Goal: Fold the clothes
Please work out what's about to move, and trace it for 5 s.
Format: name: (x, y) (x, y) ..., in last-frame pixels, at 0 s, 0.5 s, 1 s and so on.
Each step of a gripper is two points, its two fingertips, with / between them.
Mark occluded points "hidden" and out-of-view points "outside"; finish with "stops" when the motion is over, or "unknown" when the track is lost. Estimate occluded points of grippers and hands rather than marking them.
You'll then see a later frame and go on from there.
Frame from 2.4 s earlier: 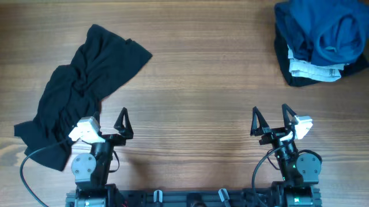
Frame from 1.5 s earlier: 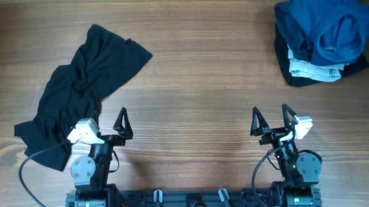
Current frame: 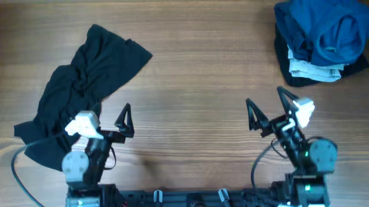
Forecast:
black t-shirt: (80, 92) (80, 92) (80, 92) (80, 92) (80, 92) (80, 92) (105, 68) (155, 49) (157, 46) (159, 43) (159, 49)
robot's left gripper: (99, 103)/(127, 104) (94, 70)/(124, 67) (96, 79)/(124, 71) (65, 105)/(85, 86) (44, 118)/(61, 99) (59, 122)/(64, 117) (83, 84)/(83, 84) (150, 35)/(151, 35) (156, 21)/(156, 21) (157, 22)/(157, 22) (157, 35)/(157, 35)
robot's right gripper: (249, 100)/(276, 88) (237, 57)/(261, 48) (234, 50)/(255, 45) (226, 56)/(247, 53) (212, 59)/(231, 55) (211, 59)/(231, 55) (215, 58)/(233, 55) (222, 59)/(239, 60) (176, 57)/(189, 63) (161, 59)/(174, 67) (177, 52)/(188, 58)

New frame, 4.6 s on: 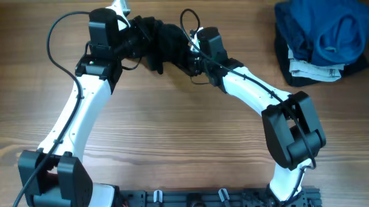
black t-shirt: (160, 43) (159, 51) (158, 51) (159, 53) (169, 60) (189, 66) (194, 92) (196, 98) (199, 94) (203, 90) (210, 85)
robot's left gripper: (157, 24)/(157, 24) (157, 37)/(157, 37) (157, 39)/(157, 39) (157, 39)/(157, 38) (153, 44)/(158, 41) (113, 41)/(139, 36) (126, 28)/(153, 34) (135, 91)/(153, 92) (146, 94)/(159, 97) (153, 88)/(153, 88) (113, 72)/(119, 72)
robot's right gripper: (161, 53)/(173, 62) (189, 46)/(200, 53) (186, 36)/(196, 44) (175, 49)/(187, 59) (179, 55)/(179, 55) (244, 45)/(244, 45) (224, 110)/(224, 110) (231, 62)/(232, 62) (227, 60)/(228, 60) (232, 55)/(232, 55) (267, 43)/(267, 43)

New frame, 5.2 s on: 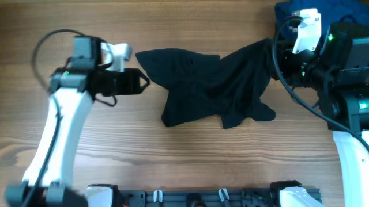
black t-shirt: (213, 84) (213, 84) (210, 85) (137, 97) (132, 100) (128, 104) (127, 106) (143, 100) (167, 102) (178, 96) (173, 77)
robot's left gripper: (133, 83)/(148, 82) (166, 107)/(177, 109) (164, 101)/(164, 101) (88, 61)/(88, 61) (90, 54)/(90, 54) (96, 47)/(97, 47) (96, 46)/(96, 46) (98, 46)/(98, 46) (122, 52)/(122, 52) (96, 78)/(96, 78) (117, 15)/(143, 11)
robot's right gripper: (265, 45)/(266, 44) (261, 45)/(263, 45) (260, 45)/(262, 45) (297, 40)/(299, 40) (233, 78)/(249, 75) (186, 113)/(200, 102) (178, 125)/(186, 115) (193, 105)/(193, 105) (250, 76)/(251, 75) (287, 82)/(288, 82) (227, 8)/(248, 8)

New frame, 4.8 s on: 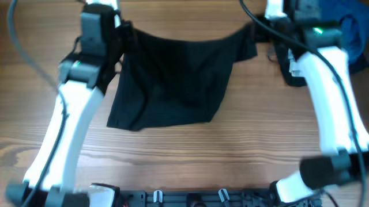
black t-shirt: (174, 77) (171, 77) (173, 77) (172, 78) (168, 85) (135, 85) (126, 67) (122, 67) (120, 66) stops
robot's left gripper: (125, 26)/(125, 26) (118, 52)/(145, 48) (153, 73)/(164, 73) (156, 81)/(161, 81) (155, 69)/(156, 69) (110, 38)/(110, 38) outside (88, 4)/(88, 4) (92, 8)/(93, 8) (97, 1)/(97, 1) outside
robot's right gripper: (251, 23)/(251, 23) (223, 49)/(245, 49) (194, 80)/(211, 77) (196, 85)/(206, 83) (208, 79)/(208, 79) (255, 50)/(255, 50) (217, 51)/(226, 46) (171, 80)/(172, 54) (147, 67)/(147, 67) (203, 25)/(203, 25) (174, 66)/(183, 48)

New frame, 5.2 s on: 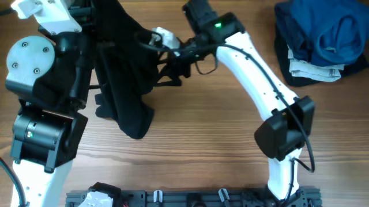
black t-shirt: (121, 63) (121, 59) (153, 53) (168, 49) (179, 25) (183, 41) (181, 69) (186, 74) (184, 74) (184, 74) (173, 76)
robot's left gripper: outside outside outside (86, 19)/(86, 19) outside (126, 50)/(126, 50) (135, 104)/(136, 103) (138, 108)/(161, 106) (118, 65)/(138, 62) (136, 69)/(136, 69) (87, 85)/(93, 83)
robot's right gripper: (153, 84)/(155, 64) (144, 50)/(148, 45) (204, 8)/(205, 8) (259, 23)/(259, 23) outside (230, 45)/(230, 45) (230, 71)/(230, 71) (228, 68)/(237, 67) (224, 57)/(236, 55) stops

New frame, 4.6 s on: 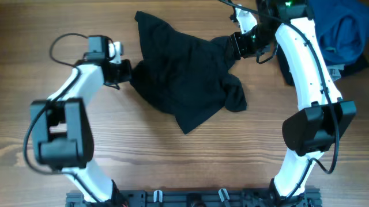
black t-shirt: (184, 74) (171, 77) (171, 77) (171, 77) (171, 77) (172, 77) (182, 75) (186, 75) (186, 75) (187, 76) (190, 78)
robot's left gripper: (133, 73)/(134, 73) (85, 90)/(95, 85) (89, 107)/(104, 100) (109, 120)/(115, 116) (105, 107)/(112, 103) (104, 105)/(112, 101) (117, 111)/(117, 111) (75, 95)/(87, 82) (35, 106)/(41, 84) (32, 108)/(39, 87) (83, 61)/(98, 51)
robot's right gripper: (224, 57)/(236, 55) (223, 56)/(237, 53) (223, 55)/(237, 52) (222, 69)/(235, 68) (226, 79)/(238, 79) (220, 87)/(223, 87) (247, 69)/(266, 73) (167, 79)/(190, 67) (126, 119)/(138, 109) (140, 113)/(140, 113) (185, 106)/(186, 106)

